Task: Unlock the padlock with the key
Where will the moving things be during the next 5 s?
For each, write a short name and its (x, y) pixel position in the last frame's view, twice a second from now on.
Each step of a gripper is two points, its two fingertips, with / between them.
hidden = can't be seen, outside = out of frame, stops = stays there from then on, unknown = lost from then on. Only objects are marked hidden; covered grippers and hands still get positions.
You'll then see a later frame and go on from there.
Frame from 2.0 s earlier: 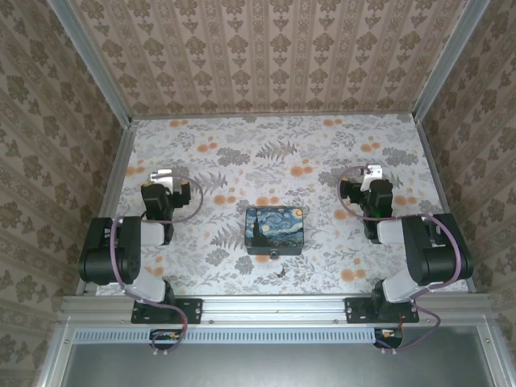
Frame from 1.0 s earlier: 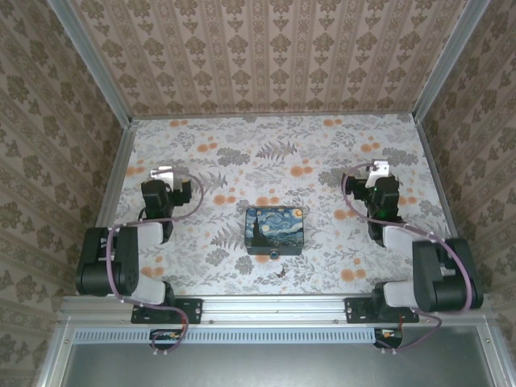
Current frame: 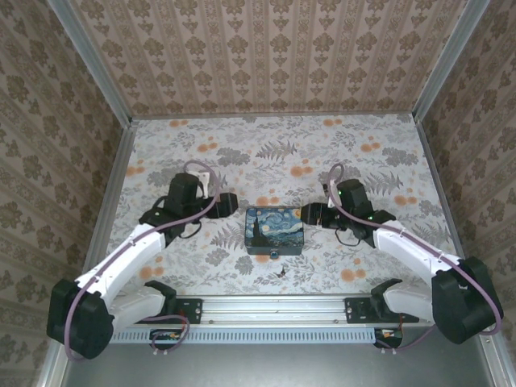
Starry Night tin box: (274, 231) (274, 224) (273, 217) (276, 202) stops
small padlock: (274, 255) (273, 248) (272, 240) (275, 224) stops
robot's left gripper: (213, 200)/(234, 200) (239, 226)/(254, 226) (248, 213)/(260, 211) (248, 200)/(265, 197) (230, 192)/(252, 187) (221, 199)/(243, 192) (215, 203)/(236, 195) (215, 202)/(235, 194) (215, 201)/(234, 193) (215, 203)/(234, 195) (210, 188)/(230, 179)
robot's right gripper: (301, 213)/(315, 215) (298, 226)/(309, 229) (295, 213)/(300, 215) (293, 195)/(303, 201) (294, 225)/(305, 227) (285, 262)/(297, 262) (279, 266)/(291, 266) (280, 269)/(290, 270) (280, 272)/(288, 273) (276, 266)/(277, 266) (273, 205)/(274, 205)

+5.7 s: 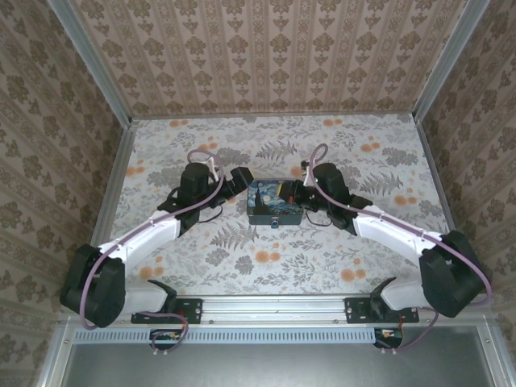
small keys on a ring: hidden hidden (290, 256) hidden hidden hidden hidden hidden hidden (271, 215) (271, 214)
robot's left gripper: (235, 187)/(252, 175) (232, 191)/(250, 180) (230, 191)/(248, 180) (229, 194)/(247, 184) (229, 193)/(247, 183) (229, 193)/(247, 182) (229, 194)/(247, 183) (229, 195)/(246, 184) (240, 200)/(257, 190) (258, 205)/(269, 200) (265, 206)/(273, 202)
robot's right gripper: (277, 191)/(278, 191) (275, 244)/(276, 244) (278, 241)/(290, 242) (286, 252)/(298, 250) (281, 252)/(292, 248) (285, 253)/(293, 249) (285, 252)/(286, 251) (286, 248)/(287, 247) (278, 232)/(278, 232) (272, 217)/(272, 217) (272, 215)/(273, 215)

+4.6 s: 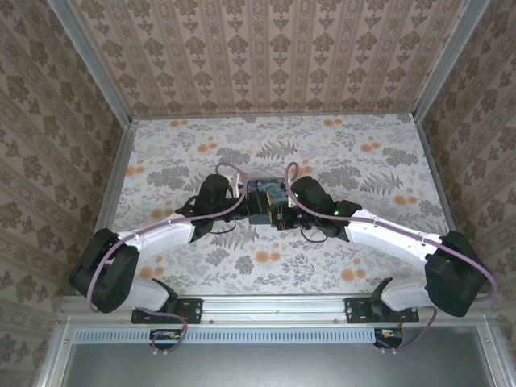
small keys on a ring: (271, 215) (271, 214) (271, 210) (270, 197) (269, 184) (269, 177) (269, 173) (268, 173) (269, 177) (263, 187) hidden
robot's left gripper: (260, 206)/(270, 201) (266, 205)/(273, 202) (270, 207)/(273, 206) (272, 202)/(272, 202) (268, 175)/(268, 175) (267, 162)/(267, 162) (267, 161)/(267, 161) (268, 161)/(268, 161) (248, 163)/(259, 153) (237, 161)/(254, 148) (250, 175)/(259, 162)
robot's right gripper: (271, 217)/(272, 216) (272, 215)/(273, 215) (272, 215)/(272, 215) (276, 210)/(282, 210) (285, 184)/(292, 189) (274, 170)/(278, 174) (269, 170)/(271, 171) (267, 173)/(267, 173) (271, 180)/(271, 180) (264, 184)/(265, 183) (259, 184)/(259, 183)

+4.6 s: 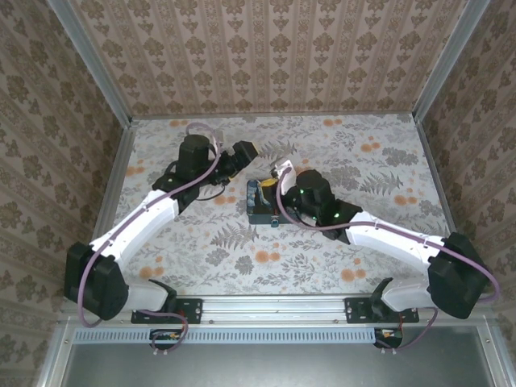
small keys on a ring: (261, 189) hidden hidden hidden hidden (255, 168) (256, 162) stops
robot's left gripper: (241, 167)/(257, 152) (252, 177)/(260, 164) (256, 181)/(261, 173) (258, 176)/(258, 176) (256, 173)/(256, 173) (254, 158)/(254, 158) (254, 151)/(254, 151) stops
robot's right gripper: (262, 184)/(263, 184) (258, 185)/(259, 184) (258, 181)/(258, 180) (257, 182)/(258, 181) (281, 167)/(296, 161) (266, 167)/(273, 171) (263, 158)/(265, 161) (258, 158)/(259, 161) (255, 161)/(256, 162) stops

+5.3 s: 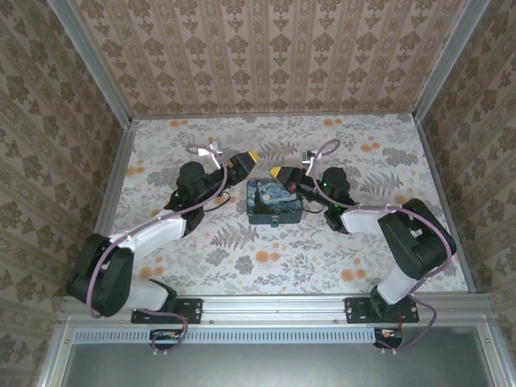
Starry Night tin box: (275, 202) (275, 202) (274, 199) (272, 194) (273, 190) (273, 188) stops
small keys on a ring: (259, 160) (275, 218) hidden hidden hidden hidden hidden hidden hidden hidden hidden
robot's left gripper: (248, 162)/(256, 156) (257, 210)/(274, 213) (263, 233)/(279, 239) (270, 221)/(286, 228) (272, 214)/(288, 220) (265, 209)/(282, 214) (273, 205)/(287, 209) (275, 205)/(287, 206) (274, 205)/(284, 205) stops
robot's right gripper: (272, 170)/(272, 171) (286, 187)/(287, 188) (287, 194)/(288, 194) (286, 187)/(286, 187) (286, 184)/(286, 184) stops

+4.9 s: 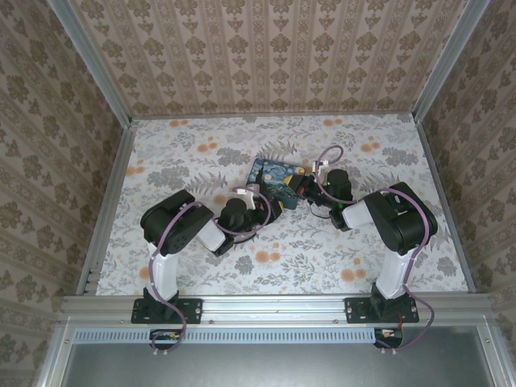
robot's right gripper: (286, 180)/(286, 181) (286, 180)/(286, 181) (286, 180)/(286, 181) (286, 180)/(287, 180) (291, 185)/(291, 186) (289, 217)/(290, 217) (288, 221)/(288, 221) (287, 213)/(287, 214) (287, 211)/(287, 212) (287, 207)/(287, 207) (287, 206)/(287, 207)

